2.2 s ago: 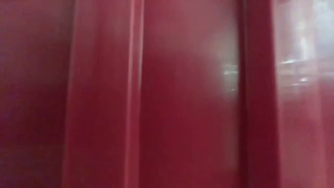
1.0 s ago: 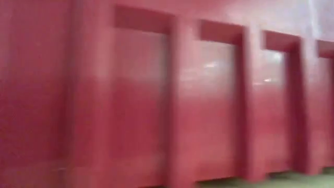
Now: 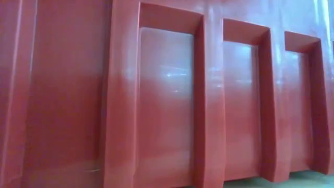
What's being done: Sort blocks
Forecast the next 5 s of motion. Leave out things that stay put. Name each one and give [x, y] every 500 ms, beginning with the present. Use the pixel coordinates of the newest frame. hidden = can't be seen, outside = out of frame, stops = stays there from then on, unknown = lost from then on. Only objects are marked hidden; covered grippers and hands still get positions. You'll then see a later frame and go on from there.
red plastic bin: [166, 92] [166, 92] [166, 92] [167, 93] [167, 90] [170, 77] [172, 71] [169, 84] [167, 94] stops

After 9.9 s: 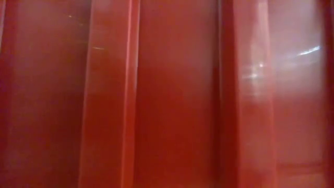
red plastic bin: [167, 94] [167, 94] [167, 94] [167, 94] [167, 94] [167, 94] [162, 92] [148, 88] [144, 91] [143, 94] [143, 94]

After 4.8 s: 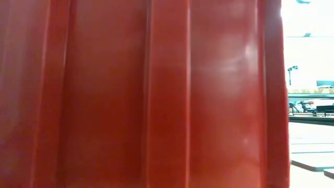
red plastic bin: [143, 94] [143, 94] [143, 94] [143, 94] [145, 94] [156, 94] [167, 94] [167, 94] [167, 94] [167, 94] [156, 94]
flat white tile: [330, 173] [330, 173] [329, 172] [325, 170] [323, 168] hidden hidden hidden hidden hidden [330, 169]

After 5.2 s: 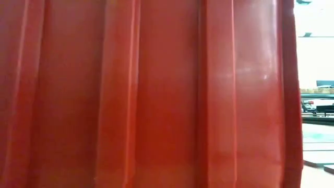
red plastic bin: [149, 94] [158, 94] [167, 94] stops

